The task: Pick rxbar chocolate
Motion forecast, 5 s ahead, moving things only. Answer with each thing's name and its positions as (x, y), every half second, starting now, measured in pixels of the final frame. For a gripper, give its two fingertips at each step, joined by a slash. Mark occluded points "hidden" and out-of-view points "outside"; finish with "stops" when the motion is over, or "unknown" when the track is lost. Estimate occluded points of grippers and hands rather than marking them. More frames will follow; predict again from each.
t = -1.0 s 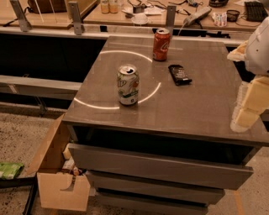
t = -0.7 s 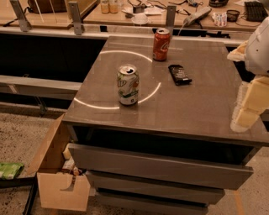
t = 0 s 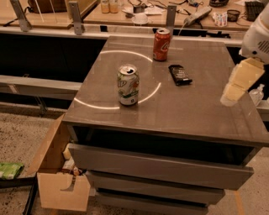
robot gripper: (227, 103)/(241, 52) (211, 83)/(249, 52) (203, 77)/(255, 56) (193, 73)/(244, 55) (178, 70)/(228, 59) (168, 73)/(217, 67) (164, 78)/(213, 73) (168, 77)/(208, 73) (173, 76)/(203, 73) stops

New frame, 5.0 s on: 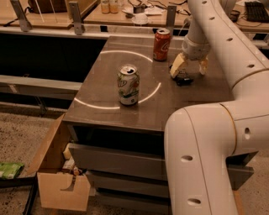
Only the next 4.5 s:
black rxbar chocolate bar: (182, 75) (182, 75) (186, 75) (190, 74) (190, 74) (191, 74) (191, 75) (191, 75) (191, 75) (192, 68)
robot gripper: (173, 76)/(203, 73) (174, 77)/(202, 73) (178, 77)/(200, 74) (182, 76)/(197, 74) (182, 76)/(197, 74) (183, 76)/(197, 74) (183, 77)/(198, 75) (184, 77)/(198, 75) (184, 77)/(198, 75) (185, 70)/(200, 68)

